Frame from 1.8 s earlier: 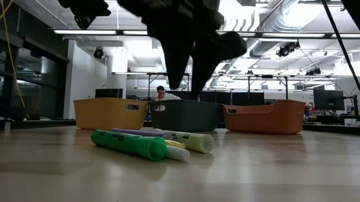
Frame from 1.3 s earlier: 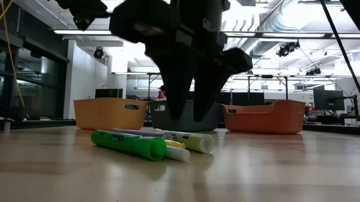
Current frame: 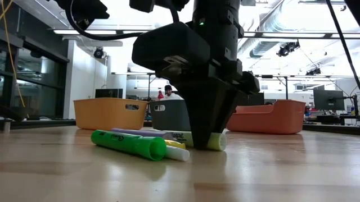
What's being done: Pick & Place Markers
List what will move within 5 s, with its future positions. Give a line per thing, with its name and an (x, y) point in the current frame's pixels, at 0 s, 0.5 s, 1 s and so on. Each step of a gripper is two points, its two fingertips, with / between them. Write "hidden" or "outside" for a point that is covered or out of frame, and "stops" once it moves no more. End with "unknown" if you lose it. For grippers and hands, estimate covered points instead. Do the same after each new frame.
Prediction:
pale yellow-green marker: (190, 139) (205, 120) (200, 69) (188, 18) (188, 19) (186, 54) (184, 90) hidden hidden hidden hidden
robot's left gripper: (109, 15)/(107, 9) (109, 16)/(108, 10) (113, 20)/(112, 15) (146, 2)/outside outside outside outside outside outside outside outside
robot's right gripper: (218, 168)/(222, 166) (223, 147)/(227, 146) (218, 77)/(221, 76) (185, 11)/(188, 13) (196, 25)/(198, 27) (200, 51)/(200, 51) (198, 93)/(197, 93) (198, 106)/(195, 105) (199, 105)/(195, 102) (192, 90)/(195, 90) (160, 69)/(165, 73)

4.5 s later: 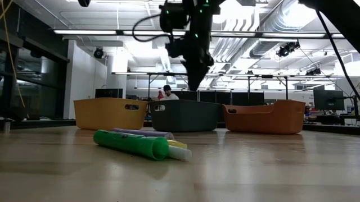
blue pen: hidden hidden hidden hidden hidden hidden (170, 138) (171, 130) (171, 109) (171, 88) (166, 38)
robot's right gripper: (192, 90)/(195, 90) (160, 69)/(165, 73) (158, 92)/(167, 96) (153, 122)/(161, 124) (153, 126)/(161, 126) (152, 135)/(161, 135) (167, 151)/(175, 149) (177, 155)/(178, 154) (180, 150)/(182, 149) (181, 113)/(182, 113) (165, 38)/(166, 39)

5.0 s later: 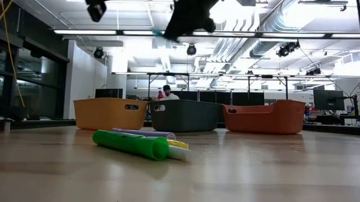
blue pen: (166, 38) (181, 1) hidden hidden hidden hidden hidden hidden hidden (157, 13) (141, 48)
robot's left gripper: outside outside outside outside outside outside outside outside outside outside (145, 48)/(147, 46)
robot's right gripper: (165, 38)/(166, 39) outside outside outside outside outside outside outside outside outside/(183, 3) (210, 21)/(216, 27)

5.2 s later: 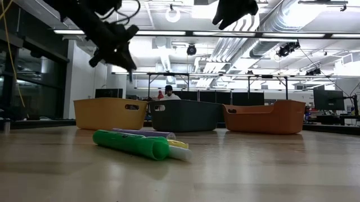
purple marker: (145, 135) (145, 135) (145, 135) (145, 135) (145, 135) (145, 135) (145, 135) (145, 135) (145, 135) (147, 135) (156, 136)
robot's left gripper: (135, 69)/(137, 68) (125, 100)/(127, 99) (122, 106)/(126, 105) (124, 104)/(128, 102) (150, 49)/(152, 45) (137, 5)/(136, 0) outside outside outside outside outside
robot's right gripper: (214, 24)/(220, 29) (214, 25)/(220, 29) (214, 25)/(220, 29) (214, 25)/(220, 29) (199, 6)/(204, 17) outside/(171, 8) outside (117, 39)/(131, 52) (121, 100)/(137, 104) (126, 114)/(142, 115) (141, 146)/(157, 144)

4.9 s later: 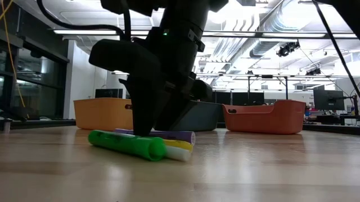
purple marker: (156, 136) (157, 136) (159, 136) (174, 79) (191, 58) (194, 67) (191, 72) (192, 88) (194, 96) hidden hidden
robot's left gripper: outside outside outside outside outside outside outside (112, 7)/(113, 0) (116, 12)/(117, 6) (116, 13)/(116, 7) (114, 11)/(113, 4)
robot's right gripper: (140, 144)/(156, 143) (159, 165)/(167, 163) (160, 147)/(163, 147) (168, 80)/(170, 80) (191, 59)/(192, 59) (195, 70)/(195, 70) (189, 72)/(188, 72) (194, 89)/(192, 89) (199, 97)/(196, 97) (202, 98)/(198, 97) (205, 96)/(202, 94)

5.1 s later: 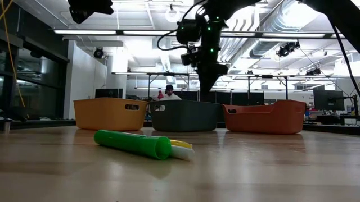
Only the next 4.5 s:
yellow pen: (164, 143) (164, 143) (164, 143) (164, 143) (164, 143) (164, 143) (164, 143) (164, 143) (166, 143) (175, 142)
robot's left gripper: (113, 10)/(113, 4) (111, 10)/(109, 4) (110, 20)/(108, 15) (115, 24)/(112, 19) (108, 24)/(105, 20) (106, 10)/(103, 6) (103, 12)/(101, 8) stops
robot's right gripper: (206, 94)/(203, 92) (209, 89)/(210, 89) (228, 74)/(229, 76) (219, 47)/(222, 52) (195, 17)/(202, 27) (185, 65)/(193, 73) (157, 106)/(171, 110) (150, 108)/(167, 112) (161, 135)/(177, 135) (164, 143)/(179, 141)

